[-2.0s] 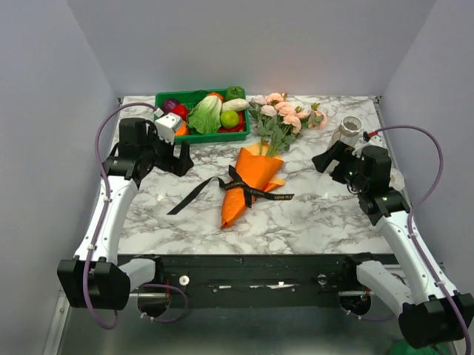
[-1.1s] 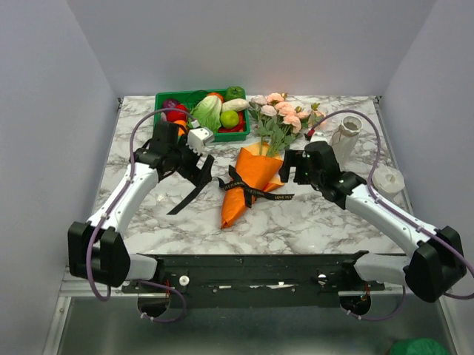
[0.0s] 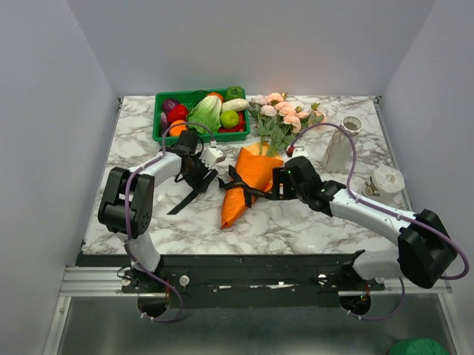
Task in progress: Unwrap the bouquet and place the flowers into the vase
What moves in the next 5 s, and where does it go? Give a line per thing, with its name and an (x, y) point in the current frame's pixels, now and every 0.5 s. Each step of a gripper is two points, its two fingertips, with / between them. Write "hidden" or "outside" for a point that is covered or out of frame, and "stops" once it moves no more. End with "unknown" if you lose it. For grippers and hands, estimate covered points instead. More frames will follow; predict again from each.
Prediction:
robot's left gripper: (197, 181)/(206, 191) (203, 183)/(203, 183) (203, 175)/(203, 175) (202, 177)/(202, 177) (200, 173)/(200, 173) stops
robot's right gripper: (273, 189)/(293, 187) (263, 202)/(282, 195) (258, 195)/(273, 187) (261, 188)/(262, 188) (259, 185)/(271, 180) (252, 196)/(272, 184) (245, 199)/(259, 187) (253, 193)/(267, 184) (261, 202)/(276, 192) (256, 202)/(269, 190) (256, 194)/(262, 189)

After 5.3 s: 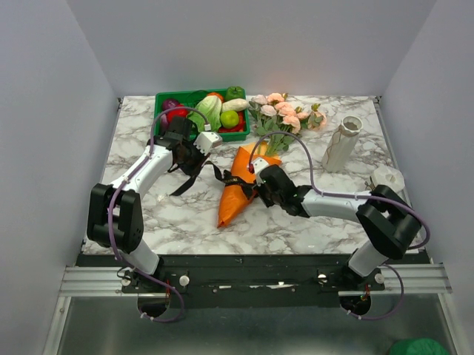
orange wrapping paper: (247, 181) (244, 181) (242, 180) (242, 180) (242, 180) (243, 180) (251, 184) (259, 193) (264, 200) stops
robot's left gripper: (200, 173)/(200, 173) (151, 154)/(151, 154) (126, 151)/(150, 158) (189, 150)/(204, 164) (189, 177)/(204, 190) (194, 161)/(212, 172) (205, 164)/(222, 177) (238, 171)/(252, 189) (241, 177)/(252, 199) (275, 192)/(282, 216) (283, 198)/(289, 218)
robot's right gripper: (262, 193)/(262, 193) (298, 178)/(298, 178) (311, 182)/(337, 188) (306, 178)/(332, 183) (308, 173)/(334, 177) (317, 167)/(342, 172) (322, 166)/(347, 171) (326, 161)/(351, 167) (323, 164)/(347, 170) (320, 189)/(342, 196) (331, 192)/(354, 200)

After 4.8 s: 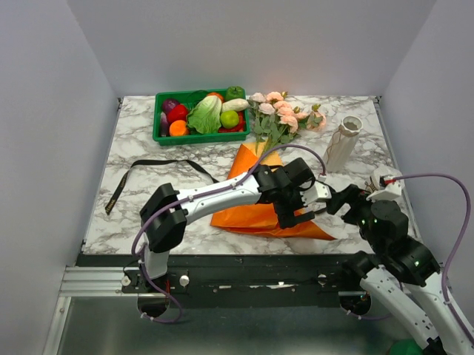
orange wrapping paper: (262, 200) (262, 200) (262, 200) (262, 200) (262, 200) (261, 200) (258, 199) (251, 196) (244, 194) (239, 192) (234, 190)
robot's left gripper: (285, 201)/(291, 226) (278, 200)/(281, 209) (263, 177)/(267, 184) (219, 160)/(235, 179) (278, 188)/(287, 213) (285, 192)/(293, 216) (287, 197)/(287, 198) (240, 157)/(240, 157) (169, 168)/(174, 172) (132, 141)/(155, 155) (172, 143)/(192, 157)
robot's right gripper: (327, 192)/(349, 200) (335, 187)/(357, 195) (334, 183)/(356, 190) (326, 176)/(349, 181) (339, 177)/(361, 185) (349, 179)/(370, 188) (350, 180)/(371, 188) (343, 175)/(365, 182) (326, 170)/(348, 175) (299, 171)/(322, 173) (254, 157)/(275, 154)

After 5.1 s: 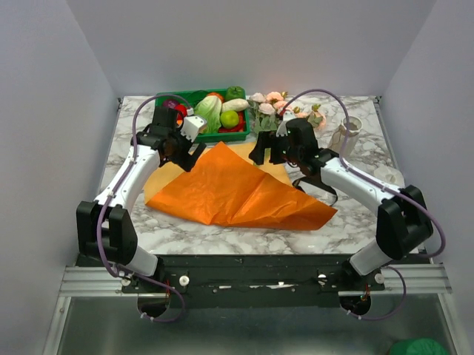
orange wrapping paper: (233, 190) (233, 190) (232, 191) (232, 191) (230, 190) (230, 194) (230, 204) (229, 218) (229, 222) stops
robot's left gripper: (175, 150)/(194, 164) (172, 149)/(192, 163) (171, 146)/(192, 159) (170, 144)/(192, 156) (164, 134)/(187, 145) (157, 122)/(182, 130) (163, 128)/(187, 138) (170, 146)/(191, 158) (169, 156)/(189, 169) stops
robot's right gripper: (251, 156)/(270, 153) (248, 170)/(266, 167) (245, 180)/(260, 178) (252, 175)/(257, 174) (247, 177)/(247, 177) (235, 227)/(238, 221) (240, 268)/(245, 249) (253, 231)/(270, 213) (264, 172)/(271, 171) (269, 154)/(275, 155) (271, 145)/(277, 147)

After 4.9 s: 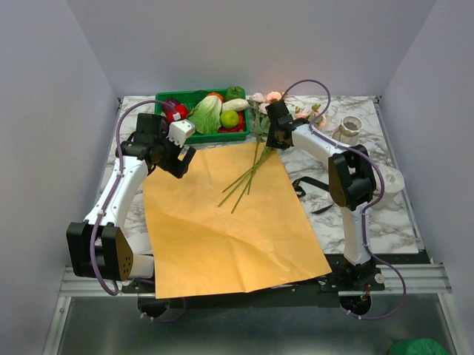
peach flower with large blooms: (271, 143) (270, 148) (267, 153) (268, 159) (276, 163) (276, 163) (275, 163) (275, 162) (276, 161) (273, 164) (273, 164)
robot's right gripper: (270, 145)/(277, 147) (269, 144)/(271, 145) (275, 145)/(275, 145) (277, 129)/(277, 129) (270, 167)/(280, 167) (270, 179)/(278, 180) (273, 179)/(273, 179) (276, 175)/(276, 175) (284, 179)/(284, 179) (272, 176)/(286, 176) (274, 181)/(284, 180)

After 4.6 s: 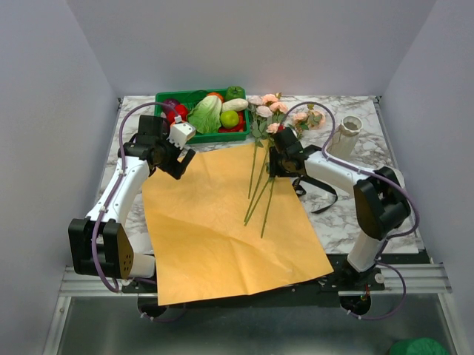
peach flower with large blooms: (273, 164) (273, 164) (274, 164) (275, 164) (278, 151) (300, 102) (346, 52) (392, 39) (402, 50) (385, 84) (372, 111)
robot's left gripper: (165, 157)/(185, 171) (163, 156)/(183, 170) (163, 159)/(183, 173) (163, 159)/(183, 173) (163, 158)/(183, 173) (163, 158)/(183, 173) (166, 152)/(186, 166) (169, 149)/(188, 162) stops
robot's right gripper: (272, 175)/(283, 174) (274, 181)/(285, 180) (272, 179)/(283, 178) (273, 179)/(276, 178) (277, 176)/(277, 176) (291, 134)/(291, 134) (336, 65)/(336, 65) (389, 45)/(389, 45) (393, 64)/(393, 64) (373, 87)/(377, 88) (334, 109)/(350, 111)

